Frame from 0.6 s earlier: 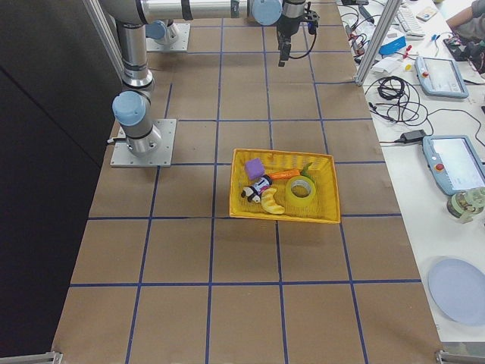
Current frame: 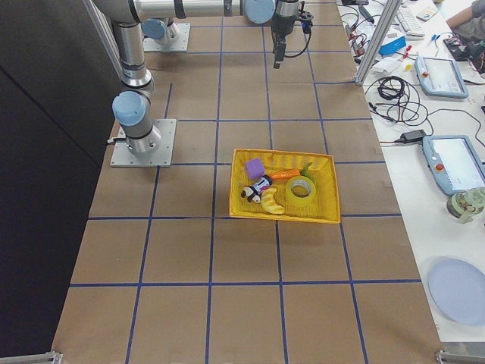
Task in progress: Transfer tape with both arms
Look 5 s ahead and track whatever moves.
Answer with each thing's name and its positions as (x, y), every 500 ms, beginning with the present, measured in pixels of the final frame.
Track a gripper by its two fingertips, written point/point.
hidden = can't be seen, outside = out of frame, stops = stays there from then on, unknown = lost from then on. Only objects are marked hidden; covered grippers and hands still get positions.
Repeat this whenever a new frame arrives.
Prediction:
yellow tape roll: (300, 191) (300, 191) (300, 191) (300, 191) (300, 191) (299, 193) (299, 194) (295, 168) (290, 126) (278, 91) (256, 73)
robot's right gripper: (275, 54)/(276, 67) (278, 59)/(281, 74) (289, 102)/(297, 119) (295, 160)/(306, 179) (289, 168)/(299, 186) (288, 174)/(295, 186) (291, 180)/(293, 184) (292, 172)/(295, 176) (291, 120)/(293, 124) (274, 76)/(275, 79) (255, 61)/(255, 64)

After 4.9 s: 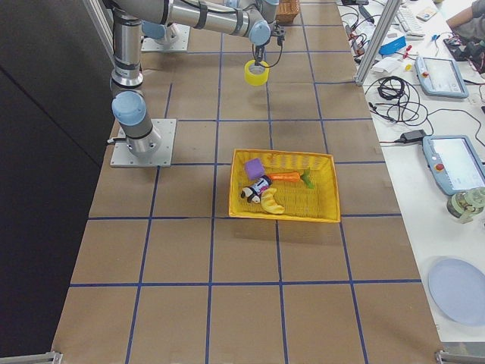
yellow tape roll: (256, 73) (254, 76) (252, 79) (251, 81) (251, 81) (251, 81) hidden hidden hidden hidden hidden
robot's left gripper: outside outside (262, 5)/(262, 14) (260, 45)/(257, 54) (257, 66)/(256, 76) (256, 72)/(254, 79) (257, 73)/(256, 76) (269, 49)/(269, 51) (277, 8)/(277, 10) outside outside
robot's right gripper: (256, 61)/(256, 64) (256, 57)/(256, 65) (280, 51)/(281, 66) (280, 46)/(281, 60) (277, 48)/(279, 62) (277, 55)/(281, 70) stops

